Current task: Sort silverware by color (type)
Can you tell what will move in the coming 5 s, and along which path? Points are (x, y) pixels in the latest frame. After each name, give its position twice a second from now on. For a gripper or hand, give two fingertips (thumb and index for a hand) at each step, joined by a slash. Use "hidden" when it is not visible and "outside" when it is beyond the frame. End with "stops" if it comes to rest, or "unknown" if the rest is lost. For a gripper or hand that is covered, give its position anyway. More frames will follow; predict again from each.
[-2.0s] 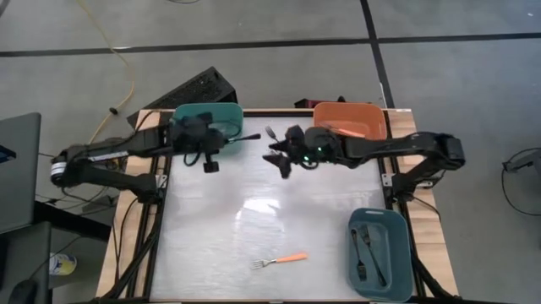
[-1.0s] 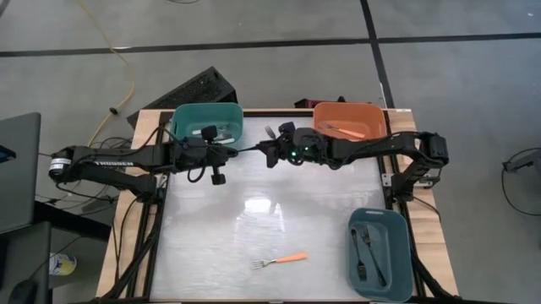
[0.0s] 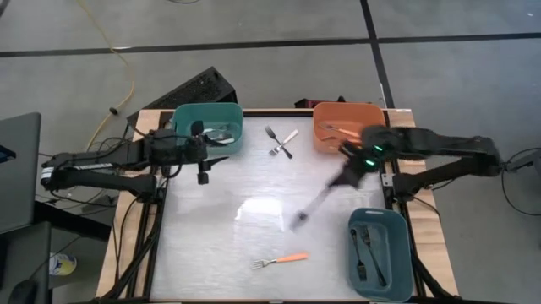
black fork: (314, 205) (390, 240) (389, 242) (380, 251) (382, 251) (372, 257) (367, 257) stops
human hand: outside outside outside outside outside (260, 279)/(230, 274) (264, 290)/(234, 284) (265, 296)/(237, 291) outside outside outside
robot's left gripper: (228, 146)/(229, 156) (246, 153)/(246, 163) (267, 152)/(269, 161) (279, 144)/(279, 152) (279, 125)/(277, 134) (278, 131)/(275, 139) (280, 135)/(276, 142) (281, 135)/(279, 143) (263, 121)/(265, 130) (236, 139)/(238, 148) (223, 153)/(225, 162)
robot's right gripper: (325, 183)/(325, 183) (390, 223)/(390, 223) (388, 228)/(388, 227) (377, 232)/(378, 229) (382, 237)/(386, 230) (376, 239)/(383, 236) (367, 237)/(373, 233) (355, 225)/(358, 220) (329, 188)/(331, 178) (275, 149)/(278, 143) (272, 142)/(276, 139)

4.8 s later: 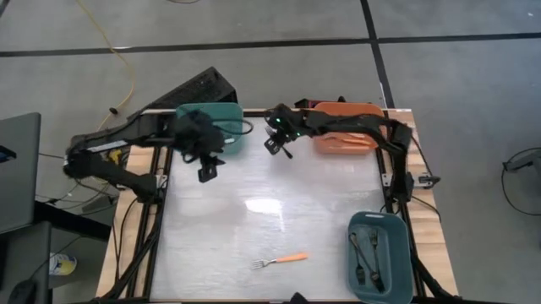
black fork: (279, 142) (279, 142) (279, 142) (277, 145) (274, 154) (271, 166) (269, 174) (267, 183) stops
robot's right gripper: (271, 140)/(274, 137) (276, 143)/(280, 139) (277, 147)/(281, 143) (275, 155)/(279, 151) (274, 162)/(275, 161) (272, 172)/(272, 172) (265, 168)/(266, 166) (277, 186)/(280, 182) (276, 186)/(282, 181) (274, 183)/(286, 177) (271, 186)/(283, 182)

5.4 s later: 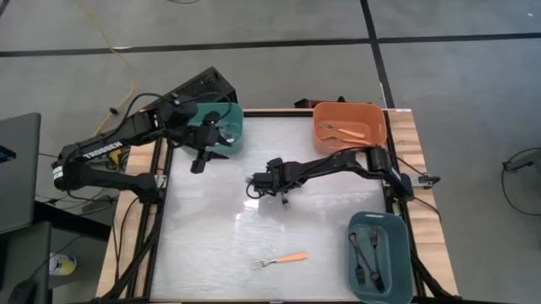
white-handled fork: (280, 189) (310, 185) hidden hidden hidden hidden hidden hidden hidden (295, 201) (262, 172)
robot's left gripper: (231, 146)/(229, 157) (249, 146)/(249, 154) (298, 168)/(298, 172) (311, 205)/(312, 206) (299, 222)/(301, 225) (299, 220)/(301, 224) (297, 219)/(299, 223) (297, 219)/(298, 222) (298, 220)/(298, 221) (291, 198)/(292, 198) (251, 138)/(251, 138)
robot's right gripper: (277, 185)/(281, 184) (288, 167)/(291, 164) (330, 202)/(331, 198) (324, 229)/(325, 225) (305, 238)/(306, 234) (303, 230)/(304, 226) (300, 222)/(301, 219) (300, 222)/(301, 219) (300, 224)/(301, 220) (308, 228)/(313, 215) (310, 221)/(316, 207)

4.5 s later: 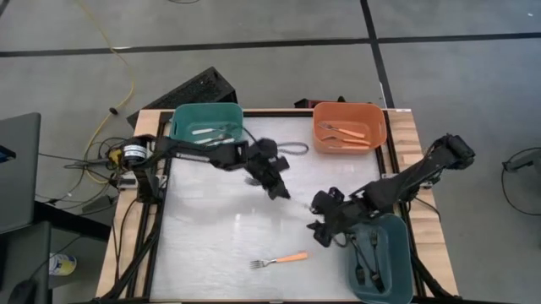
white-handled fork: (295, 201) (262, 172) (229, 143) (209, 128) (206, 133) stops
robot's left gripper: (291, 198)/(292, 198) (251, 138)/(251, 138) (202, 116)/(202, 116) (207, 126)/(208, 126) (201, 128)/(206, 131) (225, 146)/(227, 152) (259, 178)/(257, 188) (269, 180)/(267, 190) (263, 192)/(262, 193) (266, 191)/(266, 191) (265, 204)/(264, 204)
robot's right gripper: (308, 228)/(313, 215) (310, 221)/(316, 207) (305, 229)/(311, 216) (300, 231)/(306, 218) (300, 231)/(306, 218) (296, 219)/(303, 206) (295, 220)/(302, 207) (298, 227)/(304, 214) (300, 227)/(306, 214) (307, 240)/(315, 230) (297, 208)/(305, 205)

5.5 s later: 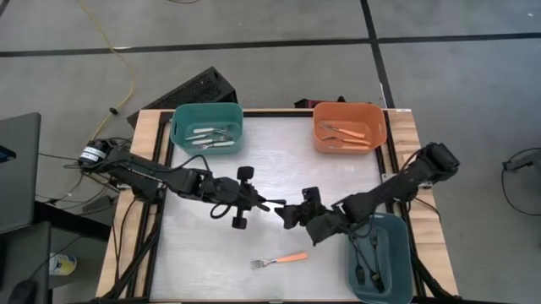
black fork: (265, 200) (266, 200) (267, 199) (266, 199) (283, 212) (328, 238) (373, 250) (388, 250) (378, 259) (370, 263) (367, 264)
robot's left gripper: (266, 201)/(266, 201) (263, 204)/(263, 204) (261, 198)/(261, 198) (260, 201)/(260, 201) (260, 205)/(259, 209) (257, 202)/(256, 209) (260, 208)/(259, 215) (263, 212)/(262, 218) (262, 213)/(262, 220) stops
robot's right gripper: (275, 209)/(284, 207) (269, 202)/(278, 198) (268, 201)/(274, 199) (271, 200)/(272, 199) (278, 207)/(279, 206) (313, 222)/(313, 221) (392, 245)/(392, 245) (398, 243)/(398, 242) (385, 260)/(385, 259) (372, 254)/(373, 253) (383, 246)/(388, 239)

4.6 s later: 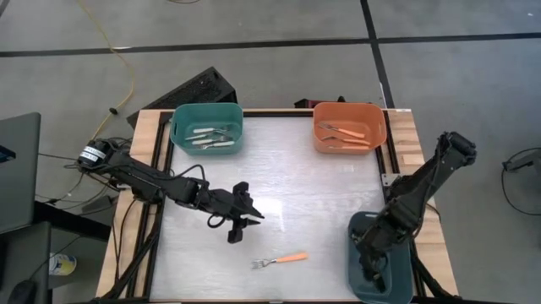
orange-handled fork: (281, 260) (281, 260) (281, 260) (281, 260) (282, 261) (281, 253) (280, 220) (287, 184) (291, 179) stops
robot's left gripper: (261, 216)/(261, 223) (262, 217)/(262, 224) (279, 236)/(277, 245) (274, 255)/(271, 269) (278, 257)/(277, 269) (273, 260)/(273, 261) (277, 219)/(277, 220) (283, 181)/(283, 181) (288, 180)/(288, 181) stops
robot's right gripper: (375, 254)/(375, 252) (380, 245)/(386, 237) (353, 238)/(356, 228) (327, 245)/(328, 233) (310, 249)/(311, 238) (307, 255)/(308, 243) (312, 253)/(312, 241) (318, 214)/(318, 201) (315, 185)/(314, 172) stops

